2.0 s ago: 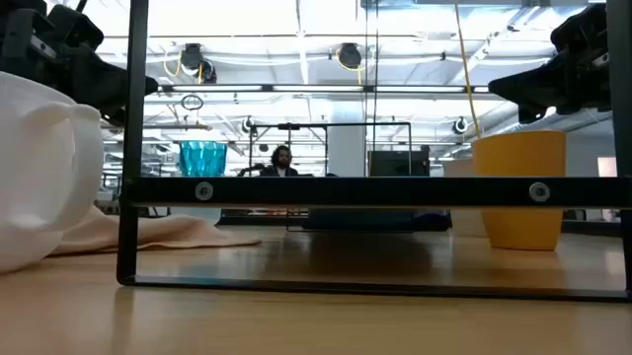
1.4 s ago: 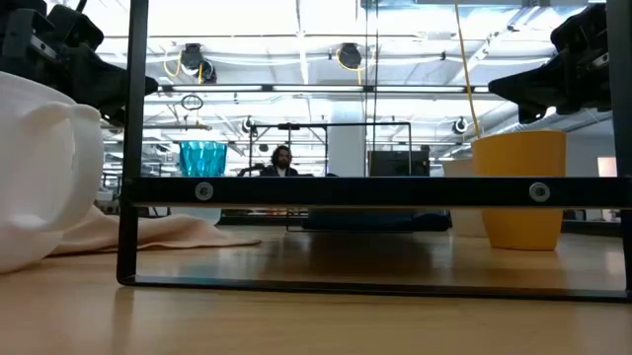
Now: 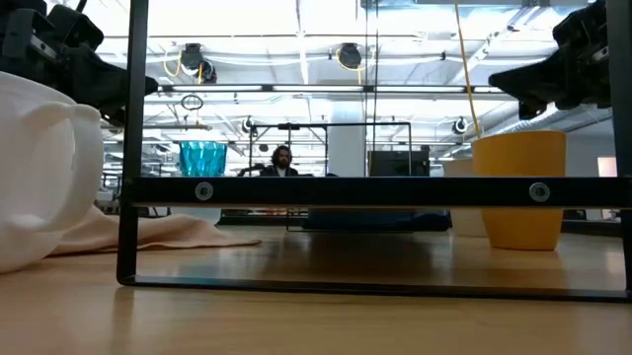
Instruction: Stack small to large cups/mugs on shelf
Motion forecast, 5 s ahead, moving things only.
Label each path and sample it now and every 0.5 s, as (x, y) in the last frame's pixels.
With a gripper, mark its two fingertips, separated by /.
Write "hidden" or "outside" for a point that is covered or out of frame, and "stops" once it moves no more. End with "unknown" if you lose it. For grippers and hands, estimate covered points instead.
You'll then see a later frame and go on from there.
robot's left gripper: (158, 86)/(156, 84) (158, 86)/(156, 84) (161, 68)/(159, 65) (169, 58)/(168, 53) (168, 62)/(168, 57) (168, 65)/(168, 61) (168, 52)/(167, 47) (166, 19)/(165, 14) (181, 10)/(182, 5) (187, 22)/(188, 18) (187, 22)/(188, 18)
robot's right gripper: (493, 83)/(493, 83) (490, 51)/(490, 51) (493, 33)/(493, 33) (491, 42)/(491, 42) (493, 38)/(493, 38) (492, 41)/(492, 41) (502, 19)/(502, 19) outside outside outside (474, 57)/(474, 59)

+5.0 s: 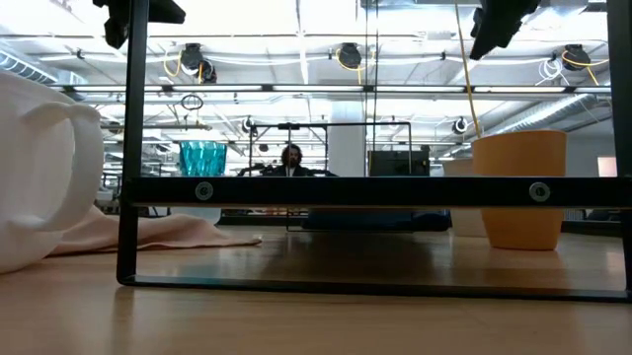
beige ribbed cup: (471, 198) (471, 198) (471, 198) (471, 198) (472, 198) (477, 198) (493, 197) (482, 142) (455, 82) (450, 41) (466, 56)
robot's left gripper: (187, 22)/(188, 18) (187, 20)/(187, 16) (187, 19)/(187, 15) (187, 19)/(187, 14) (187, 18)/(187, 14) (187, 18)/(187, 14) (187, 18)/(187, 14) (187, 18)/(187, 14) (187, 19)/(187, 15) (185, 22)/(185, 18) (177, 33)/(177, 28)
robot's right gripper: (474, 57)/(474, 59) (494, 98)/(490, 103) (505, 126)/(497, 130) (507, 137)/(495, 139) (499, 156)/(486, 157) (518, 177)/(506, 177) (517, 177)/(517, 177) (502, 124)/(502, 124) (469, 54)/(469, 54) outside (506, 17)/(506, 17)

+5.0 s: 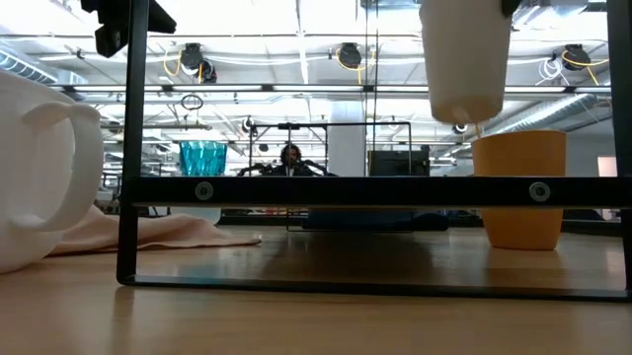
beige ribbed cup: (466, 56) (440, 38) (432, 49) (440, 55) (458, 62) (471, 77) (477, 83) (478, 83) (479, 83) (470, 96) (469, 92)
robot's left gripper: (177, 33)/(177, 28) (172, 37)/(172, 33) (158, 37)/(158, 32) (150, 47)/(149, 43) (147, 45)/(146, 40) stops
robot's right gripper: (506, 17)/(506, 17) outside outside outside outside (515, 14)/(514, 14) (522, 17)/(522, 17) (531, 49)/(531, 49) (519, 66)/(519, 66) (512, 76)/(512, 76) (522, 45)/(519, 48)

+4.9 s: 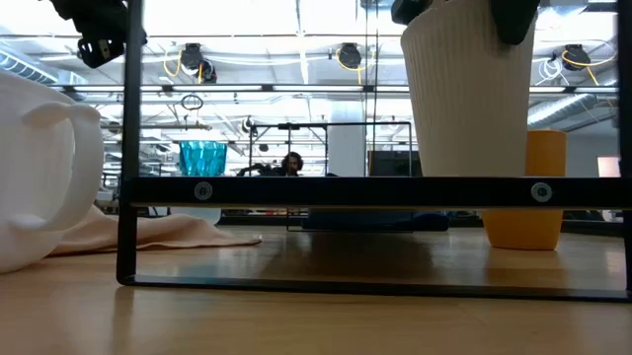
beige ribbed cup: (470, 94) (466, 86) (461, 81) (459, 80) (451, 81) stops
robot's left gripper: (146, 44)/(146, 39) (145, 43)/(144, 38) (144, 42)/(143, 37) (144, 42)/(143, 37) (144, 42)/(143, 37) (144, 42)/(143, 37) (144, 42)/(143, 37) (131, 31)/(129, 25) (144, 41)/(142, 37) (150, 56)/(148, 53) (136, 118)/(134, 116)
robot's right gripper: (520, 59)/(519, 59) (515, 31)/(510, 36) (521, 14)/(502, 35) (513, 10)/(495, 32) outside outside outside outside outside outside outside

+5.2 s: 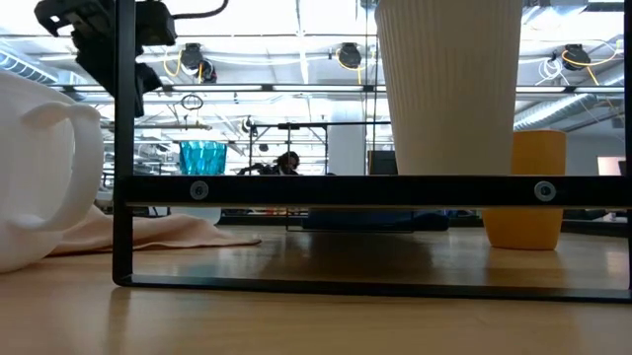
clear glass mug: (196, 196) (196, 196) (196, 196) (196, 196) (196, 196) (196, 196) (196, 196) (196, 196) (196, 196) (191, 184) (185, 168)
robot's left gripper: (141, 116)/(139, 114) (168, 109)/(165, 106) (174, 139)/(171, 137) (187, 141)/(181, 138) (194, 144)/(178, 138) (198, 151)/(185, 144) (197, 169)/(185, 163) (203, 179)/(192, 174) (201, 178)/(193, 174) (197, 175)/(197, 175) (170, 165)/(170, 165)

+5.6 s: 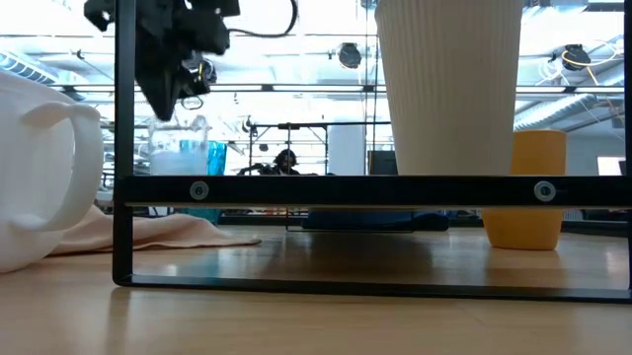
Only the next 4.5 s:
clear glass mug: (178, 150) (192, 106) (206, 62) (227, 59) (250, 66) (243, 79) (254, 58) (259, 63) (264, 68) (269, 72)
robot's left gripper: (165, 118)/(165, 118) (191, 16)/(191, 16) outside outside outside (182, 2)/(182, 2) outside (185, 32)/(185, 32) outside outside

